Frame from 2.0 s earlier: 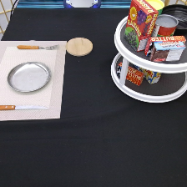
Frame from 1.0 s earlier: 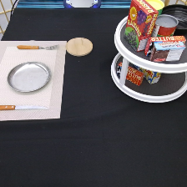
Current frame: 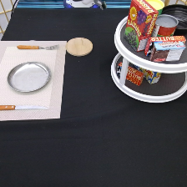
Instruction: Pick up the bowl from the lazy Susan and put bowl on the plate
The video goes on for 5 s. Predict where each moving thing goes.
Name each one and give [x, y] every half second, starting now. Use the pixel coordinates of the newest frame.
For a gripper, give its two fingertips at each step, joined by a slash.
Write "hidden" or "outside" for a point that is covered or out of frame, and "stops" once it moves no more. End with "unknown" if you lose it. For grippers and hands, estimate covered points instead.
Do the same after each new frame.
black bowl: [177, 19] [177, 19] [177, 19] [177, 19] [177, 19] [175, 17] [170, 15] [167, 15] stops
red raisins box: [140, 25] [140, 25] [140, 25] [140, 25] [141, 25] [144, 28] [153, 33] [158, 34] stops
green parmesan canister: [151, 16] [151, 16] [151, 16] [151, 16] [151, 17] [150, 18] [150, 22] [151, 24] stops
red tin can: [165, 28] [165, 28] [165, 28] [165, 28] [165, 28] [168, 29] [173, 29] [176, 29] stops
red butter box: [165, 46] [165, 46] [165, 46] [165, 46] [166, 46] [171, 46] [179, 45] [182, 44] stops
chocolate pudding box: [167, 52] [167, 52] [167, 52] [168, 52] [168, 52] [174, 52] [184, 51] [185, 51] stops
red butter box: [130, 74] [130, 74] [130, 74] [130, 74] [131, 74] [134, 77] [142, 82] [146, 83] stops
gripper: [106, 8]/outside [110, 18]/[130, 5] [109, 28]/[129, 16] [108, 33]/[127, 22] [108, 36]/[127, 26] [107, 40]/[126, 31] [107, 48]/[127, 38] [108, 49]/[128, 38] [107, 35]/[127, 23] [106, 30]/[125, 19] [113, 31]/[133, 21]

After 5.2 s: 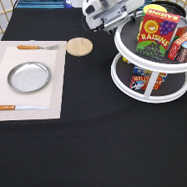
black bowl: [167, 15] [163, 14] [156, 15] [150, 16] [148, 17] [147, 18] [147, 18] [145, 19] [142, 22] stops
red raisins box: [158, 34] [163, 35] [173, 37] [180, 37] [183, 36] [184, 36] [185, 36] [185, 36] [185, 44] [185, 47] [185, 47]
green parmesan canister: [151, 24] [152, 26] [156, 29] [159, 31] [162, 31] [162, 32] [163, 32] [165, 32] [171, 32] [173, 32] [173, 32]
red tin can: [176, 29] [176, 28] hidden hidden hidden hidden hidden [183, 23] [182, 21] stops
red butter box: [182, 44] [184, 44] [185, 45] hidden hidden hidden hidden hidden hidden hidden hidden
red butter box: [146, 83] [150, 83] [158, 84] [165, 83] [168, 83] [169, 83] [169, 83] [172, 81] [176, 78] stops
blue and yellow pineapple can: [130, 54] [129, 56] [126, 60] [125, 64] [126, 66] [126, 66] [126, 67] [127, 69] [132, 74] [134, 75] [134, 75]
gripper: [113, 32]/[132, 22] [112, 34]/[132, 24] [107, 40]/[127, 30] [106, 45]/[127, 36] [108, 48]/[128, 38] [104, 39]/[125, 27] [105, 43]/[125, 32] [107, 47]/[126, 36] [110, 54]/[131, 43] [106, 52]/[127, 39] [96, 32]/[117, 15]

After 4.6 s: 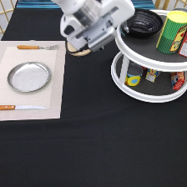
black bowl: [142, 23] [142, 23] [142, 23] [142, 23] [142, 23] [142, 23] [142, 23] [140, 24] [140, 25] [132, 20] [108, 22]
gripper: [104, 49]/[125, 36] [95, 28]/[116, 11] [97, 19]/[119, 3] [103, 21]/[126, 7] [102, 23]/[126, 15] [105, 21]/[128, 14] [108, 28]/[131, 22] [111, 28]/[124, 25] [118, 21]/[119, 21] [112, 12]/[112, 12] [85, 11]/[85, 11]

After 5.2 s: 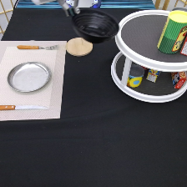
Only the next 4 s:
black bowl: [95, 25] [74, 33] [54, 40] [33, 47] [18, 58] [17, 64] [21, 67] [25, 70] [29, 72]
gripper: [72, 16]/[73, 16] [49, 19]/[50, 19] [39, 20]/[39, 20] [29, 30]/[29, 30] [20, 41]/[20, 41] [18, 47]/[18, 47] [28, 52]/[28, 52] [30, 56]/[30, 57] [27, 44]/[24, 51]

